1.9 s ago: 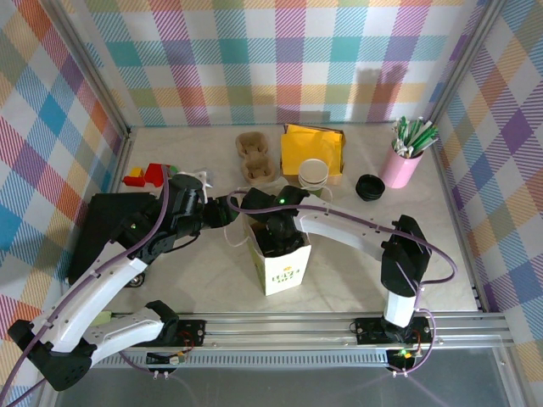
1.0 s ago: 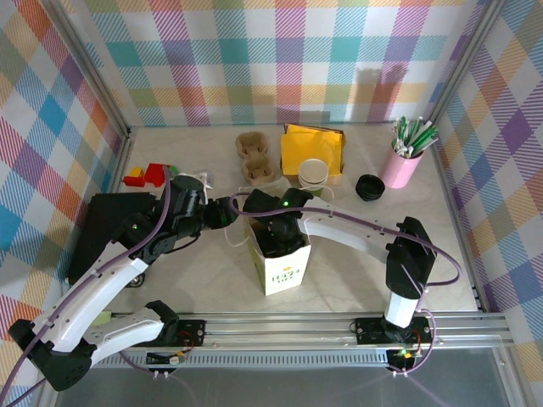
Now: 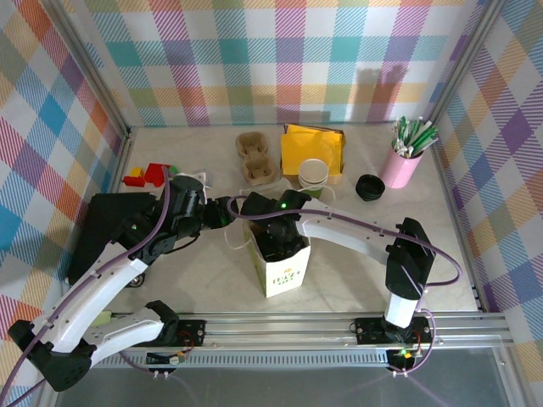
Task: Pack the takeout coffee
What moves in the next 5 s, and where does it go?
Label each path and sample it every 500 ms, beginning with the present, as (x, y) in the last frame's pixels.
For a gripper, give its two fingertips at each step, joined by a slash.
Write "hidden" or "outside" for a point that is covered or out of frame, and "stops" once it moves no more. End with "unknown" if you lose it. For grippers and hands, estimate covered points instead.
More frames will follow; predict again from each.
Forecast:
robot's left gripper: (217, 208)/(233, 205) (218, 208)/(234, 205) (219, 209)/(235, 206) (220, 209)/(236, 206) (220, 209)/(236, 206) (220, 209)/(236, 206) (221, 202)/(238, 199) (216, 192)/(236, 190) (204, 181)/(227, 177) (209, 161)/(231, 157) (216, 160)/(237, 157)
robot's right gripper: (266, 257)/(289, 250) (264, 253)/(290, 245) (264, 249)/(291, 241) (263, 242)/(291, 234) (261, 233)/(290, 226) (262, 220)/(292, 212) (276, 197)/(306, 188) (352, 169)/(381, 171) (387, 159)/(412, 167) (417, 147)/(433, 156) (414, 144)/(426, 152)

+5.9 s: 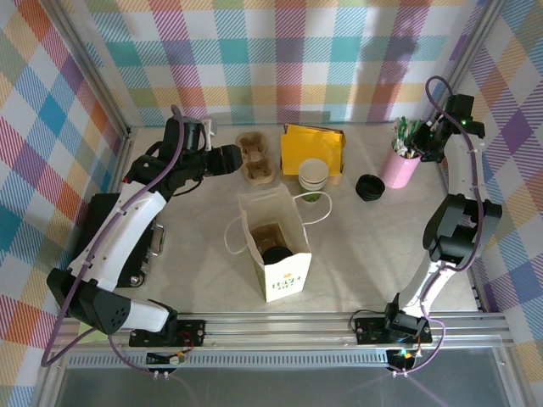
white wrapped straw: (405, 157) (407, 154) (413, 146) (415, 139) (364, 135) (300, 180) (283, 212) hidden hidden hidden hidden
robot's right gripper: (412, 145)/(419, 150) (421, 144)/(422, 144) (437, 124)/(437, 124) (441, 109)/(441, 110) (379, 111)/(379, 111) (305, 155)/(306, 155) (282, 201)/(282, 201) (277, 198)/(280, 197) (278, 185)/(297, 179) (330, 134)/(350, 137) (324, 136)/(340, 138)

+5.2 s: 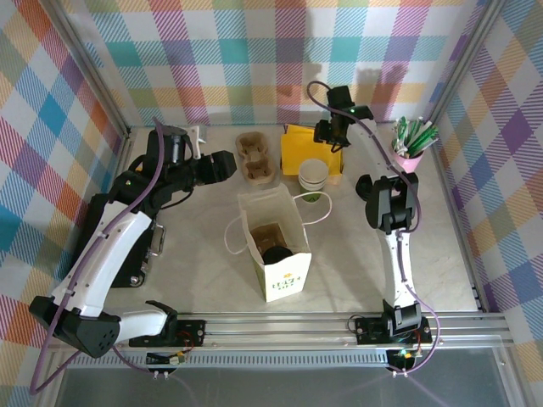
yellow napkin: (311, 152) (311, 152) (311, 152) (315, 135) (319, 116) (311, 127) (291, 183) (285, 213) (278, 223) (274, 232) (278, 233)
robot's left gripper: (213, 165)/(232, 161) (214, 166)/(233, 161) (213, 168)/(233, 163) (213, 167)/(233, 163) (213, 167)/(233, 163) (210, 166)/(229, 162) (202, 177)/(220, 174) (198, 183)/(216, 179) stops
robot's right gripper: (321, 138)/(337, 140) (315, 150)/(331, 151) (317, 158)/(327, 158) (322, 149)/(323, 149) (331, 108)/(331, 108) (332, 104)/(333, 104) (297, 179)/(298, 179) (294, 196)/(295, 195) (280, 208)/(281, 208) (265, 230)/(267, 229) (250, 217)/(267, 210)

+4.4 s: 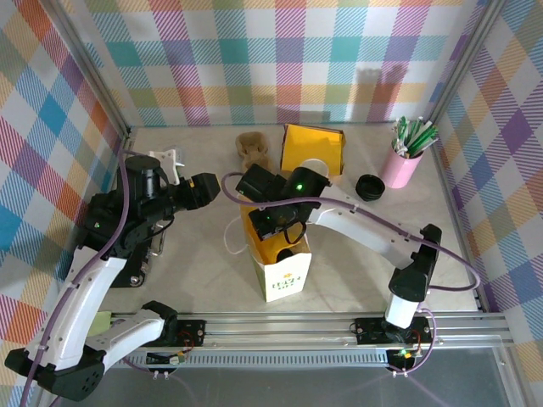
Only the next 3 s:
robot's left gripper: (199, 185)/(217, 181) (200, 186)/(218, 182) (199, 184)/(218, 180) (164, 173)/(192, 165) (151, 194)/(180, 185) (144, 216)/(173, 205) (159, 208)/(189, 201)
robot's right gripper: (266, 226)/(267, 226) (252, 224)/(268, 218) (266, 190)/(284, 183) (365, 160)/(392, 163) (371, 196)/(403, 203) (371, 204)/(402, 209) (357, 200)/(385, 199)

